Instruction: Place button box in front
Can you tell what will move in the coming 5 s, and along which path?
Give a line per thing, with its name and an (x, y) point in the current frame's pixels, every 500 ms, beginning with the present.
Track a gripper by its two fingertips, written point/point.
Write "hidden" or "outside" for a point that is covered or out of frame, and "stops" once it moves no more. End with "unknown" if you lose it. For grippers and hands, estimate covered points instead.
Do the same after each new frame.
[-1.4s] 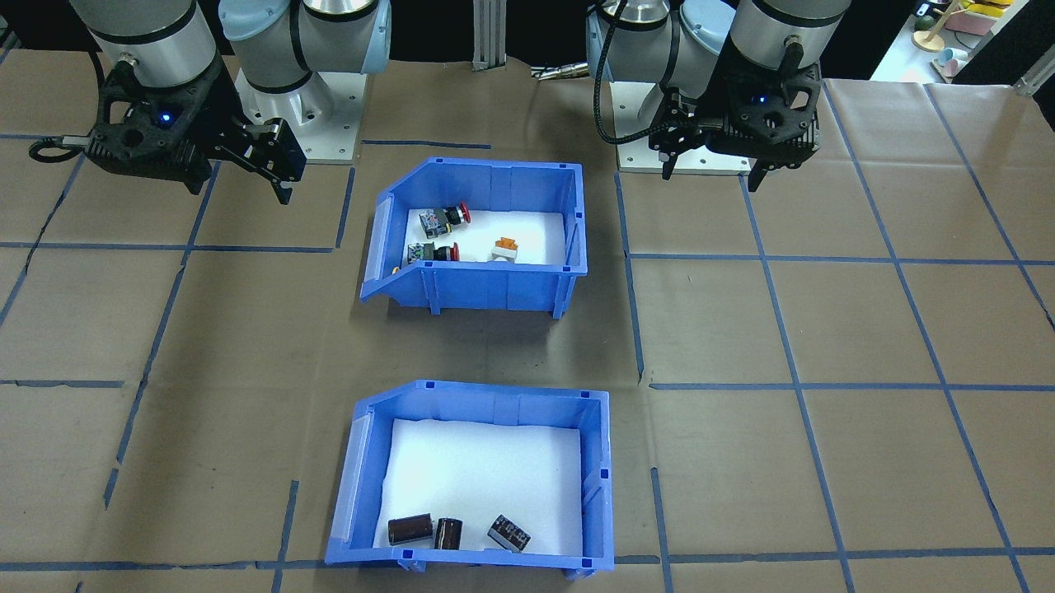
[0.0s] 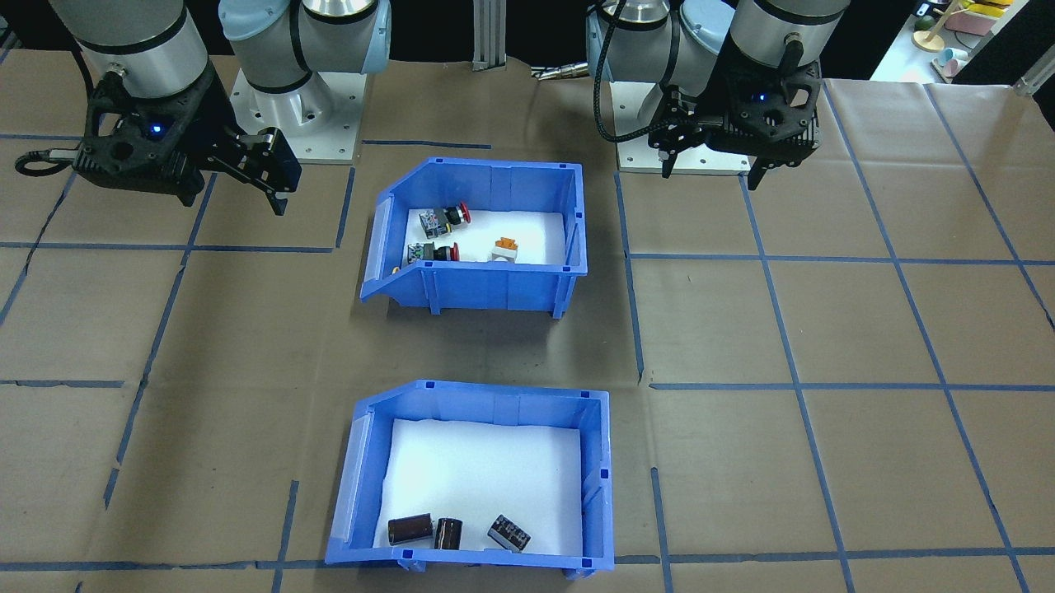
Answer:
left gripper: (186, 204)/(279, 214) (215, 262)/(300, 257) (245, 321)/(320, 299) (281, 376)/(347, 343) (354, 417)/(398, 393) (428, 458)/(449, 444) (489, 482)/(495, 472) (520, 467)/(523, 456) (522, 449)/(524, 436) (520, 440)/(522, 428) (497, 439)/(499, 429)
right gripper: (666, 176)/(753, 188) (651, 177)/(736, 171) (636, 177)/(720, 154) (616, 178)/(695, 141) (576, 179)/(629, 148) (535, 180)/(564, 155) (510, 180)/(521, 159) (515, 179)/(521, 160) (517, 186)/(521, 169) (517, 190)/(519, 177) (514, 189)/(515, 179)

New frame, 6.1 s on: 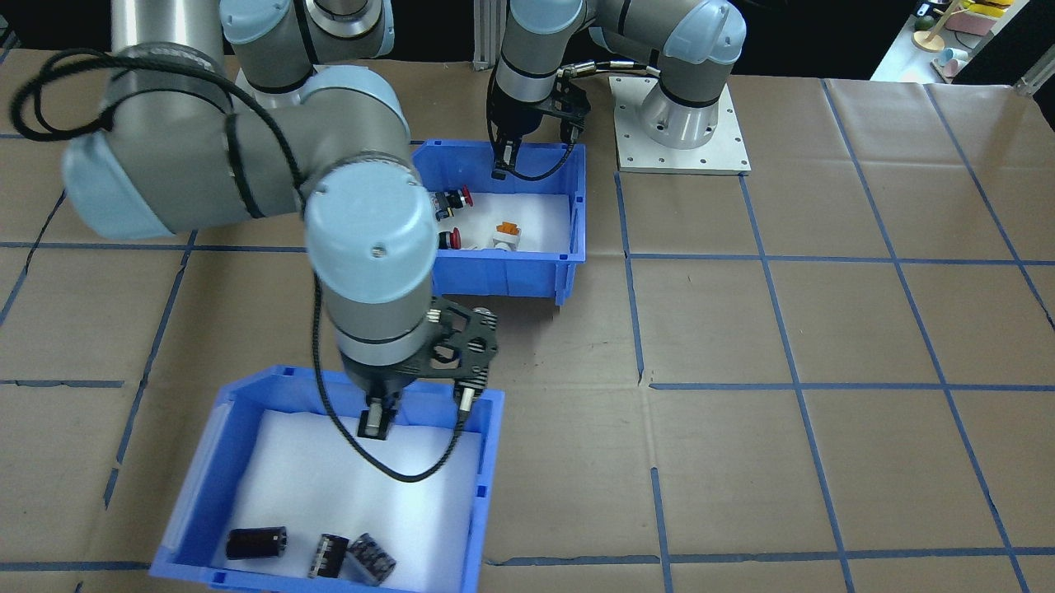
blue bin with push buttons: (476, 221) (495, 287) (512, 353) (488, 399) (465, 445) (446, 482) stops
blue bin with black capacitors: (336, 483) (223, 434) (112, 385) (126, 353) (140, 321) (158, 290) (192, 265) (235, 248) (287, 240) (339, 231) (387, 228)
left gripper: (373, 437)/(376, 427) (227, 379)/(231, 370) (84, 322)/(89, 314) (106, 290)/(111, 283) (127, 258)/(132, 251) (153, 228)/(158, 221) (195, 205)/(200, 198) (246, 190)/(250, 183) (305, 183)/(308, 176) (365, 177)/(366, 169) (413, 176)/(413, 167)
right gripper: (499, 176)/(503, 168) (514, 238)/(518, 229) (529, 299)/(532, 291) (510, 346)/(514, 338) (492, 393)/(496, 385) (478, 431)/(483, 423) (484, 430)/(489, 421) (511, 398)/(528, 385) (560, 331)/(601, 313) (609, 265)/(674, 240) (639, 203)/(720, 185)

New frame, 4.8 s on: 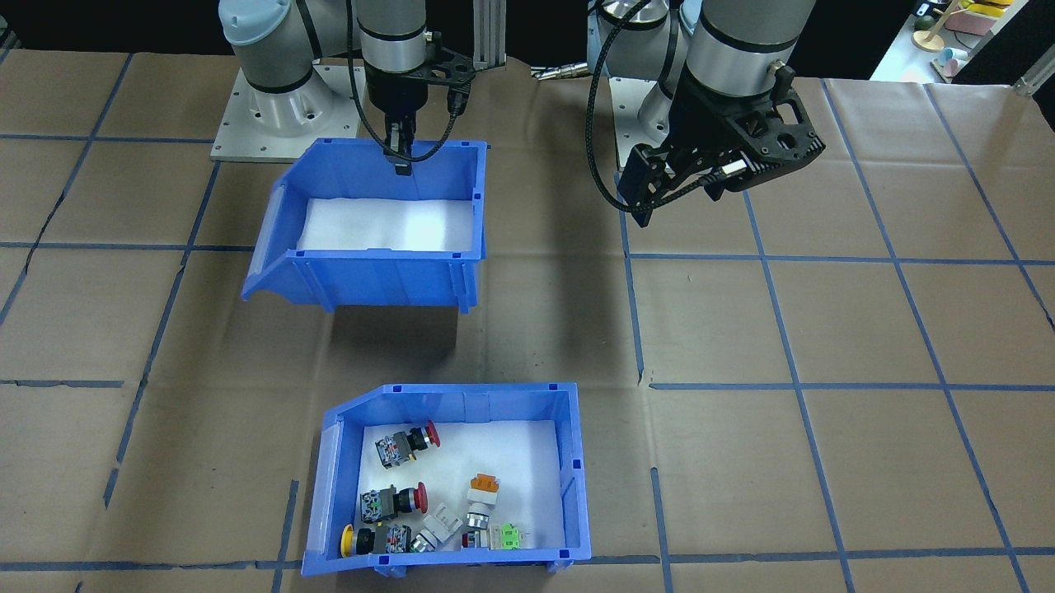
blue bin with black capacitors: (373, 226) (412, 231) (429, 234) stops
left gripper: (402, 173)/(402, 165) (432, 180)/(432, 172) (447, 184)/(447, 175) (450, 185)/(450, 176) (425, 174)/(429, 159) (380, 154)/(391, 131) (311, 164)/(349, 150) (240, 178)/(307, 174) (173, 192)/(267, 197) (175, 210)/(268, 216) (178, 227)/(269, 235)
right gripper: (640, 222)/(720, 194) (638, 169)/(720, 169) (649, 149)/(731, 160) (668, 152)/(749, 162) (674, 157)/(754, 167) (670, 162)/(750, 174) stops

